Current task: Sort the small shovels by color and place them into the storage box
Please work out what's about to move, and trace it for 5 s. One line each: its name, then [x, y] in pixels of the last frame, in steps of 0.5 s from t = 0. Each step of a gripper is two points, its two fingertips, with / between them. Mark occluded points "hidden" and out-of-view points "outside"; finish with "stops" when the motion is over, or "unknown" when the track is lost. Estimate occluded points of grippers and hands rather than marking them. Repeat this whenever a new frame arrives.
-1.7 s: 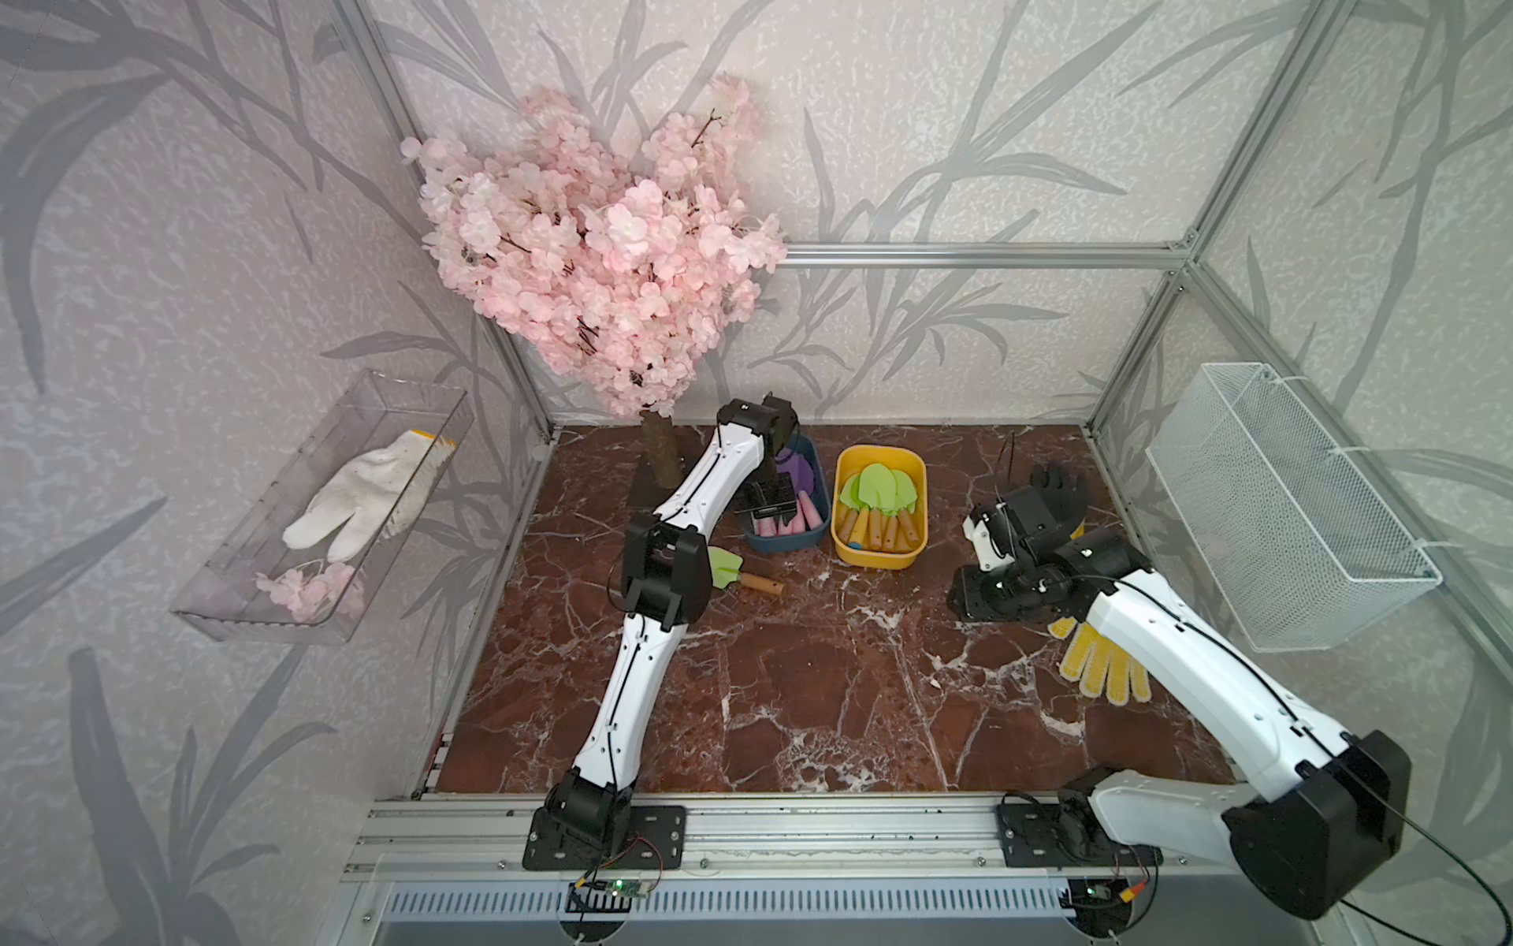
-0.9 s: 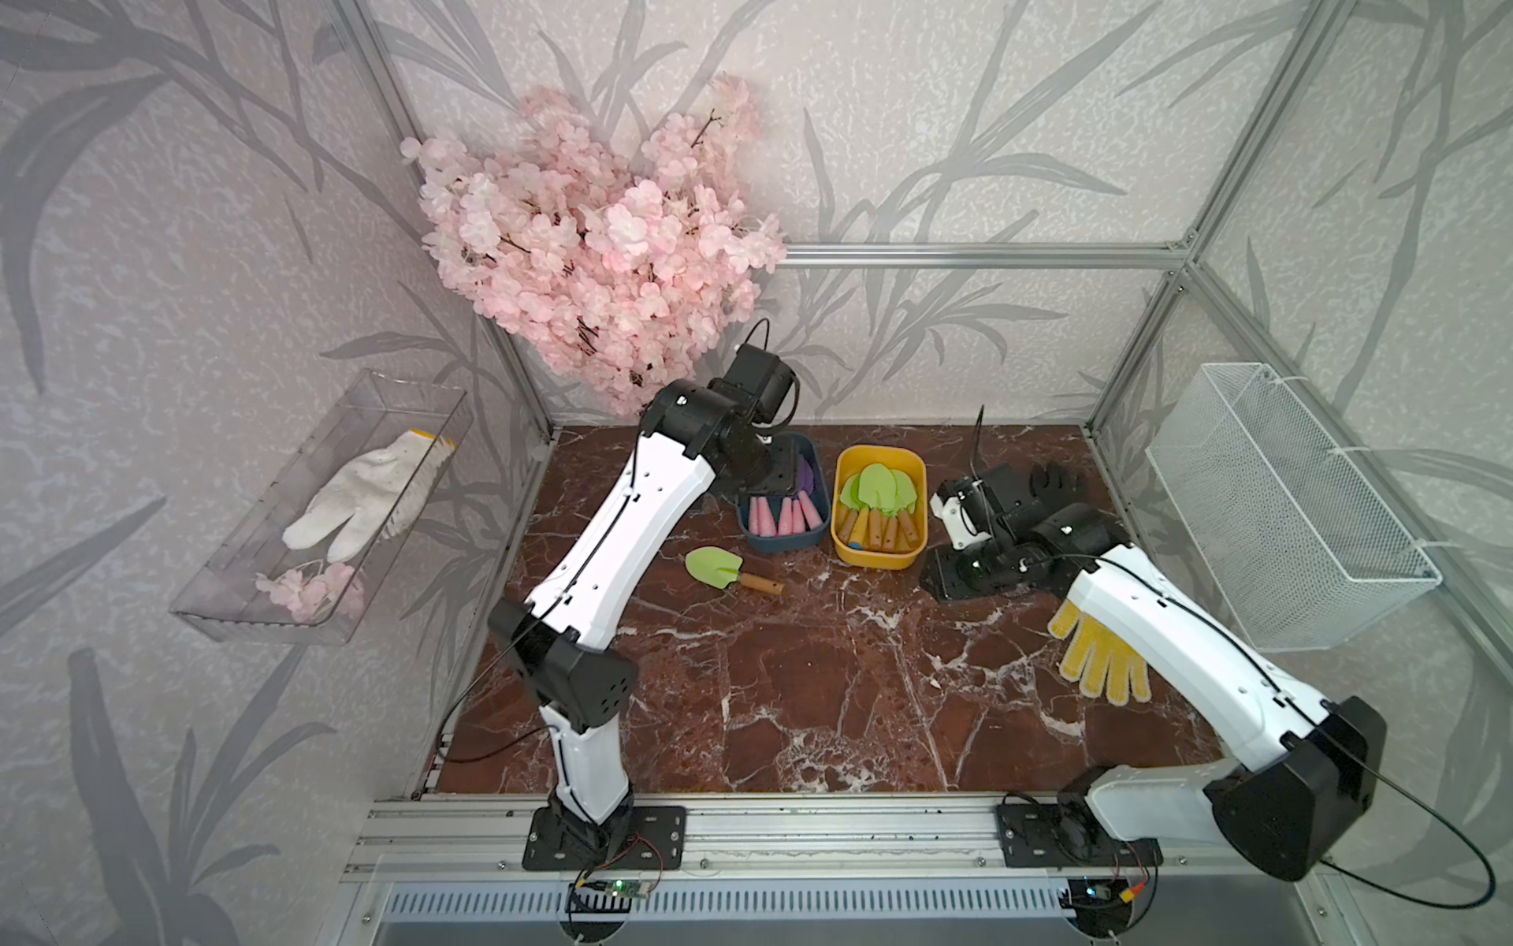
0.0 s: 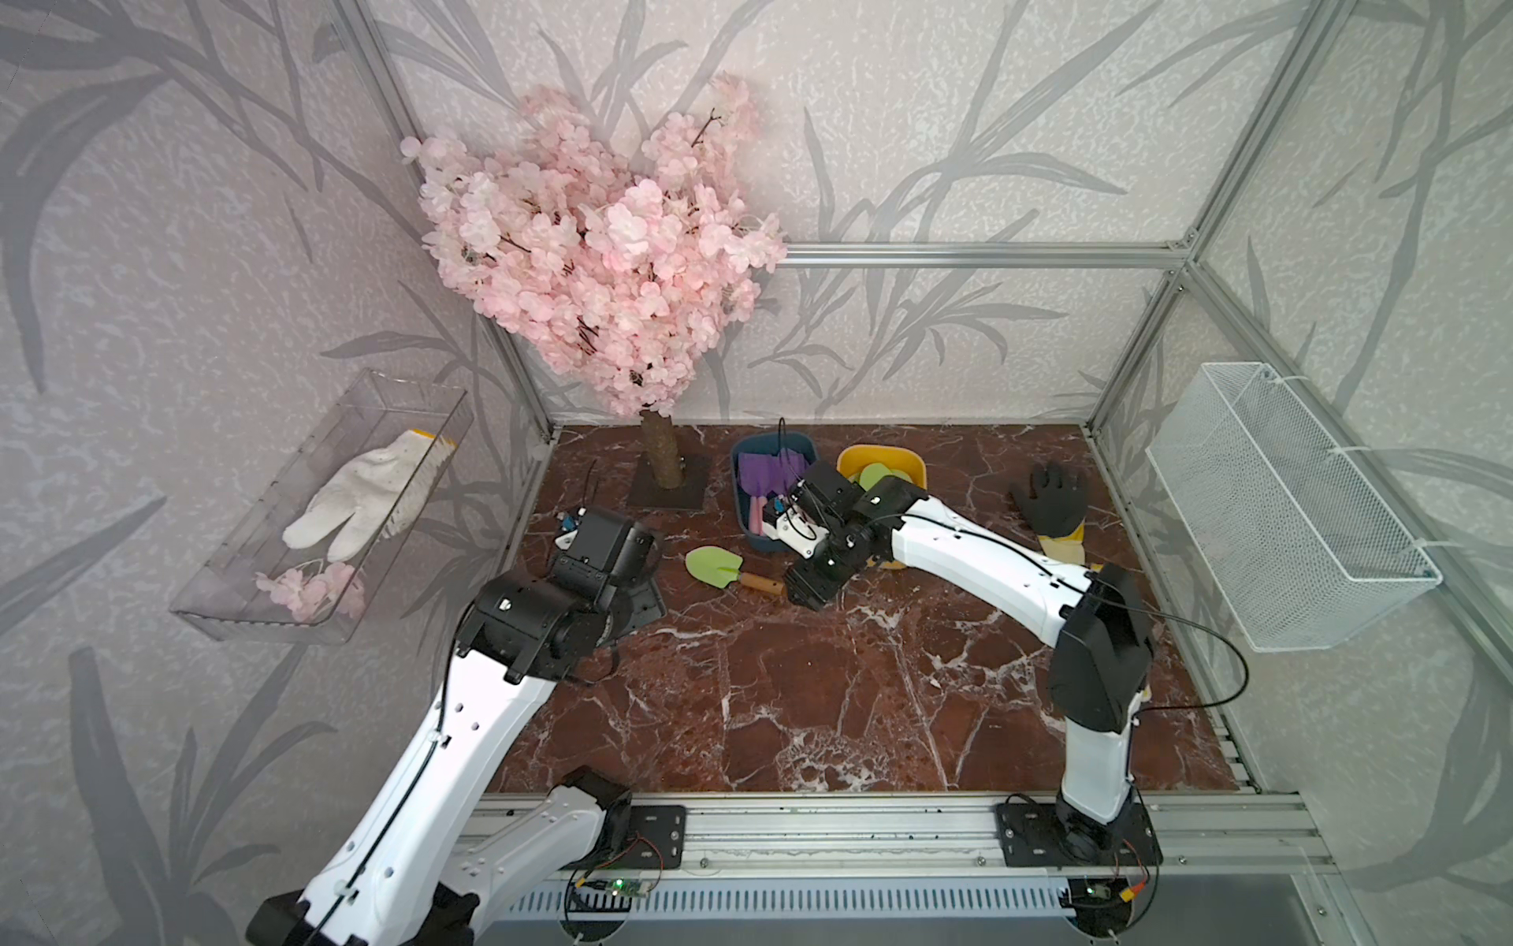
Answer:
green shovel with wooden handle: [730, 572] [730, 572] [730, 572] [730, 572] [730, 572] [730, 575] [730, 582] [732, 592] [827, 527] [872, 499] [875, 499]
robot's left gripper: [600, 614]/[648, 591] [588, 632]/[637, 607] [589, 636]/[638, 611] [591, 638]/[639, 613] [588, 638]/[636, 612] [583, 638]/[632, 612] [578, 641]/[628, 615] [572, 642]/[622, 614] [589, 632]/[637, 605] [603, 628]/[649, 601] [604, 630]/[650, 602]
robot's right gripper: [790, 601]/[813, 577] [759, 601]/[778, 572] [753, 600]/[770, 571] [754, 602]/[771, 573] [755, 603]/[772, 573] [759, 605]/[772, 584] [763, 605]/[770, 594] [761, 634]/[771, 623] [828, 597]/[843, 595] [874, 522]/[888, 525] [871, 524]/[885, 527]

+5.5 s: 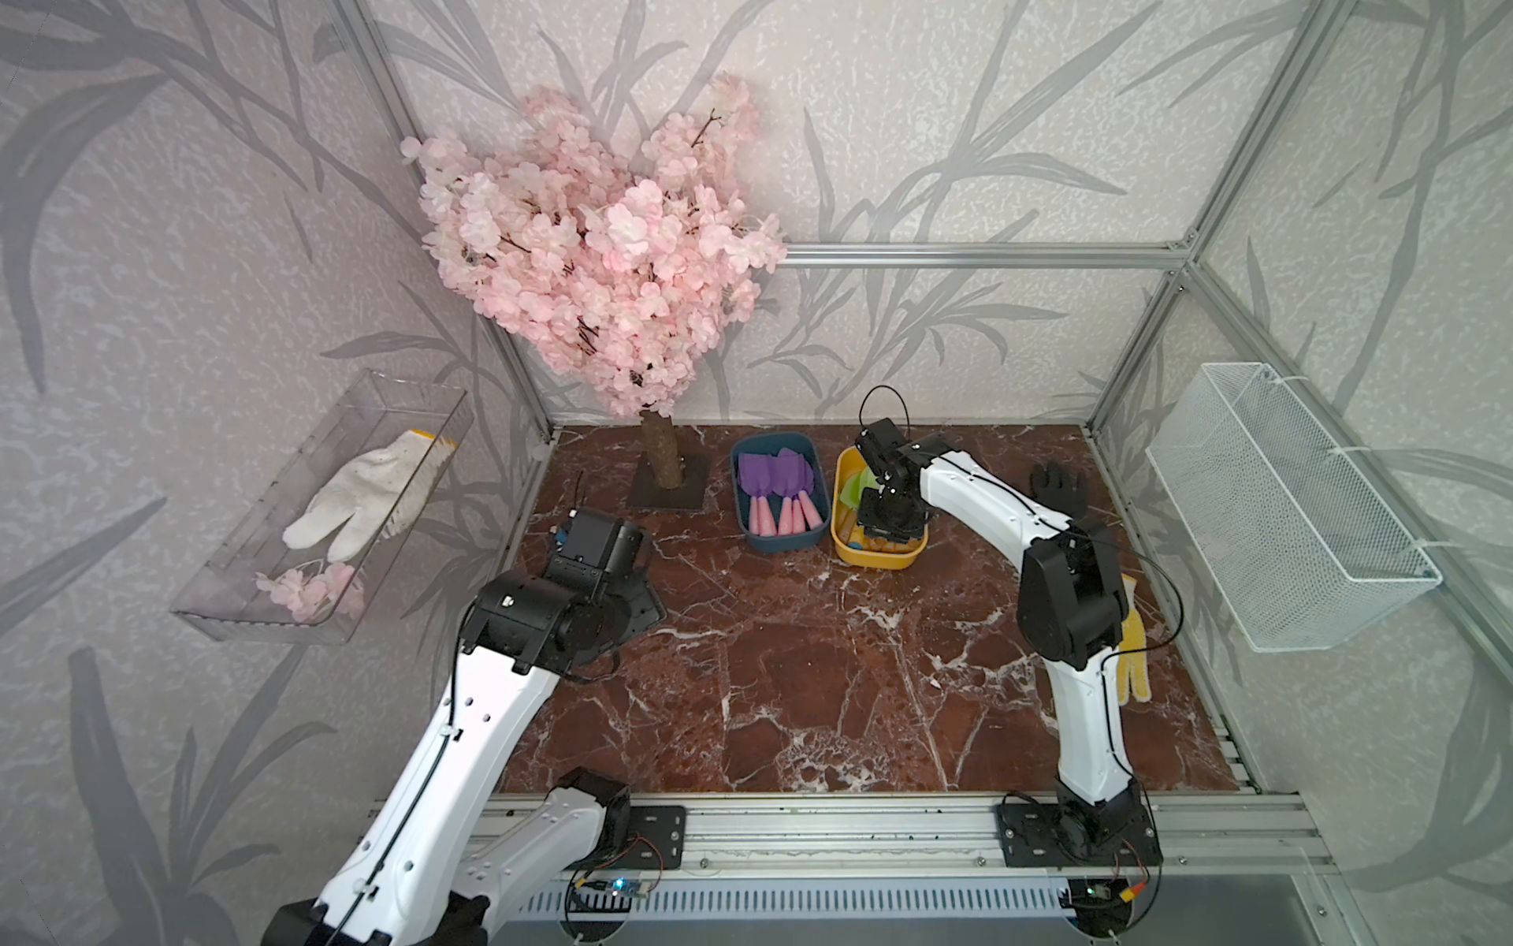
robot's left gripper: [604, 630]/[650, 602] [604, 633]/[651, 605] [604, 633]/[651, 605] [604, 633]/[651, 605] [604, 633]/[651, 605] [604, 633]/[651, 605] [607, 630]/[653, 603] [620, 564]/[675, 545] [577, 531]/[646, 515] [562, 569]/[624, 550] [571, 546]/[630, 531]
robot's right gripper: [872, 533]/[885, 537] [869, 540]/[882, 543] [868, 544]/[881, 546] [870, 542]/[882, 545] [868, 543]/[885, 547] [865, 543]/[888, 548] [867, 518]/[898, 524] [944, 531]/[992, 524] [999, 537]/[1051, 535] [983, 555]/[1033, 552] [975, 551]/[1024, 546]

